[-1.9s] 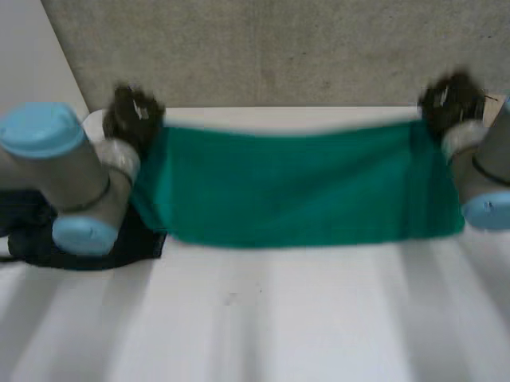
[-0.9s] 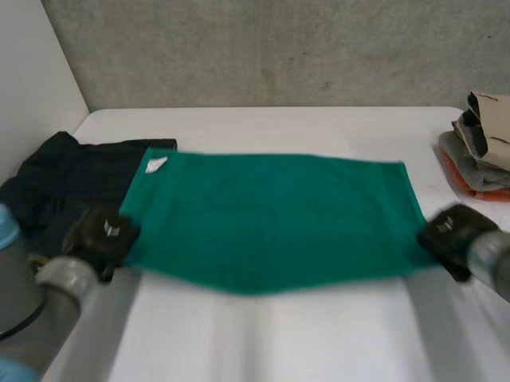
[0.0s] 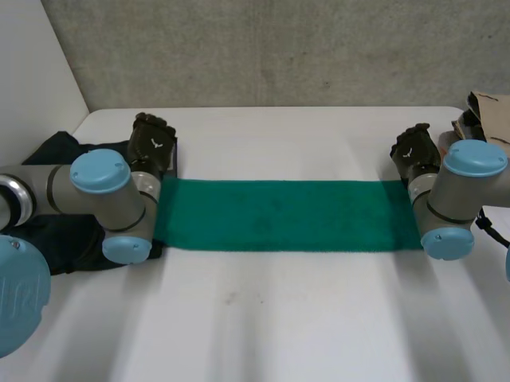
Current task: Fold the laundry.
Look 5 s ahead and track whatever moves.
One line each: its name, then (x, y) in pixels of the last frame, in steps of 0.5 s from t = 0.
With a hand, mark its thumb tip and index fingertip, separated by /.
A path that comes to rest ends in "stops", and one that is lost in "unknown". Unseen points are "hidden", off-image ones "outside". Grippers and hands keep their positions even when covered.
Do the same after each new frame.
green towel: (293, 215) (293, 215) (297, 213) (292, 216) (281, 222) (279, 224) (279, 224) (279, 224) (279, 223) (282, 224) (290, 230)
left robot hand: (167, 169)/(174, 143) (165, 188)/(179, 129) (163, 204)/(180, 135) (159, 201)/(175, 132) (153, 191)/(167, 125) (225, 218)/(252, 144) (249, 235)/(272, 173) (235, 223)/(255, 163) (221, 204)/(233, 162) (207, 193)/(214, 160) (200, 212)/(212, 140)
right robot hand: (401, 175)/(394, 153) (431, 211)/(413, 162) (448, 236)/(434, 199) (379, 239)/(359, 211) (256, 251)/(224, 219) (323, 252)/(298, 196) (351, 254)/(329, 204) (354, 255)/(332, 208) (354, 254)/(333, 213) (349, 245)/(330, 212) (328, 216)/(309, 187)

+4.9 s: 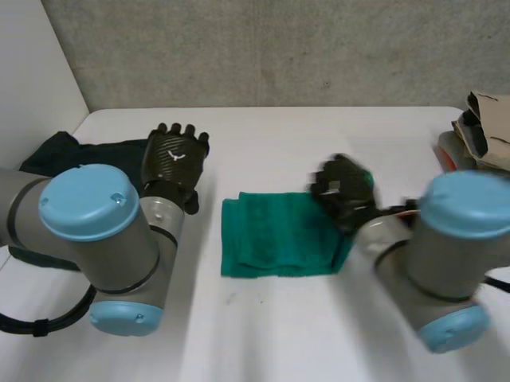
green towel: (293, 229) (279, 231) (271, 232) (270, 231) (267, 226) (327, 168) (429, 74) (491, 37) (493, 87) (492, 115) (492, 116)
left robot hand: (192, 209)/(205, 137) (229, 222)/(241, 152) (243, 214)/(262, 140) (237, 192)/(269, 112) (248, 207)/(293, 127) (250, 209)/(301, 129) (245, 203)/(297, 122) (243, 202)/(295, 120) (244, 207)/(297, 124) (246, 209)/(299, 124) (241, 198)/(292, 110)
right robot hand: (333, 213)/(314, 189) (309, 228)/(289, 179) (302, 234)/(278, 170) (308, 234)/(280, 171) (288, 252)/(266, 203) outside outside outside outside outside outside

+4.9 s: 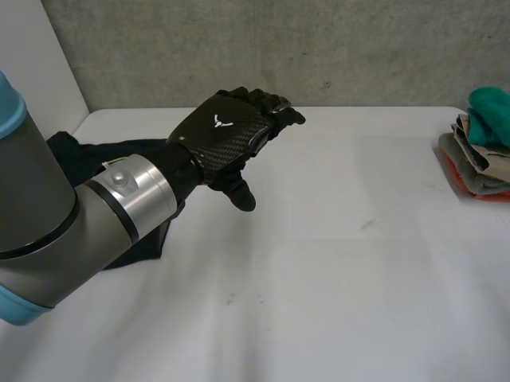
dark navy shorts: (91, 202) (91, 202) (91, 202) (95, 201) (207, 181) (239, 190) (251, 207) (262, 223) (265, 227) (265, 227) (267, 218)
left robot hand: (249, 207)/(302, 120) (213, 163)/(252, 72) (89, 185)/(100, 157) (78, 163)/(88, 149) (265, 196)/(282, 167) (259, 192)/(275, 156) (205, 178)/(218, 136) (150, 164)/(160, 117) (185, 205)/(202, 147) (186, 270)/(201, 236) (185, 240)/(198, 215)
right robot hand: outside outside (380, 252)/(344, 189) (387, 254)/(353, 189) (413, 239)/(388, 171) (418, 234)/(395, 165) (416, 232)/(395, 163) (415, 230)/(395, 160) (415, 232)/(395, 162) (413, 237)/(392, 167) (413, 238)/(393, 168)

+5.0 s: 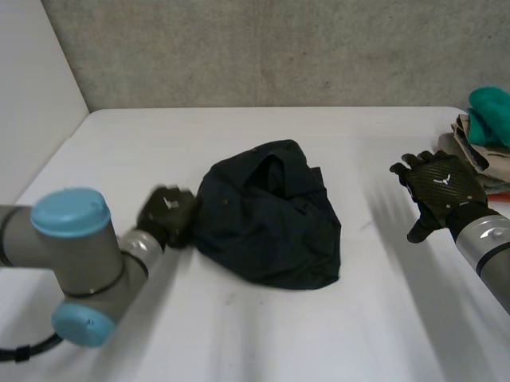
dark navy shorts: (267, 218) (220, 210) (232, 231) (237, 236) (236, 233) (241, 226) (239, 225) (250, 231) (250, 237) stops
left robot hand: (185, 240)/(198, 215) (286, 181)/(307, 150) (240, 206)/(259, 157) (181, 315)/(200, 265) (184, 320)/(205, 274) (190, 253)/(202, 227) (190, 196)/(202, 171) (182, 219)/(199, 177) (192, 314)/(215, 275) (198, 309)/(219, 269) (210, 327)/(235, 285)
right robot hand: (413, 238)/(393, 168) (420, 233)/(402, 163) (407, 233)/(379, 164) (365, 253)/(323, 209) (342, 244)/(322, 223) (348, 247)/(331, 225) (365, 190)/(347, 167) (353, 181)/(338, 164) (354, 194)/(339, 175) (355, 197)/(340, 179) (355, 200)/(340, 182)

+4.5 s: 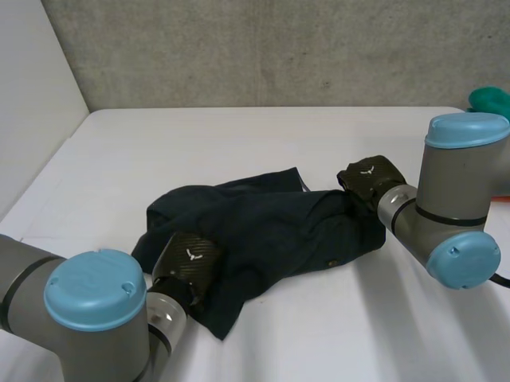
dark navy shorts: (250, 238) (250, 238) (250, 239) (261, 229) (264, 201) (251, 38) (260, 116) (270, 194) (279, 272) (279, 272) (271, 266)
left robot hand: (198, 309)/(219, 269) (210, 327)/(235, 285) (222, 345)/(250, 301) (148, 199)/(163, 163) (161, 160)/(171, 134) (127, 4)/(132, 0) (153, 74)/(164, 55) (178, 144)/(196, 111) (204, 214)/(228, 166) (214, 212)/(233, 185) (199, 213)/(212, 192)
right robot hand: (355, 197)/(340, 179) (355, 200)/(340, 182) (355, 202)/(339, 185) (398, 199)/(381, 177) (378, 167)/(364, 149) (379, 33)/(368, 12) (384, 123)/(371, 102) (389, 213)/(374, 193) (394, 302)/(377, 283) stops

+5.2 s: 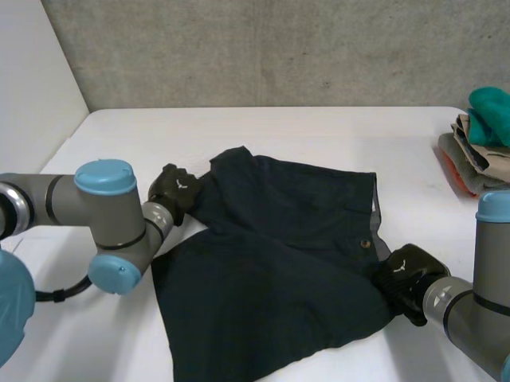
dark navy shorts: (266, 263) (263, 263) (263, 263) (262, 262) (261, 260) (261, 259) (260, 258) (260, 258) (261, 256) (269, 252) (275, 231)
left robot hand: (189, 213)/(199, 193) (183, 229)/(193, 191) (180, 232)/(194, 196) (169, 226)/(184, 194) (155, 216)/(168, 178) (177, 278)/(197, 224) (212, 374)/(237, 320) (222, 378)/(243, 339) (220, 368)/(238, 338) (209, 318)/(224, 289) (216, 224)/(229, 197)
right robot hand: (391, 302)/(374, 280) (392, 297)/(375, 275) (392, 297)/(375, 275) (391, 298)/(375, 276) (390, 287)/(373, 263) (383, 264)/(366, 237) (374, 254)/(357, 228) (371, 258)/(354, 232) (373, 262)/(357, 237) (378, 260)/(363, 237) (366, 217)/(353, 195)

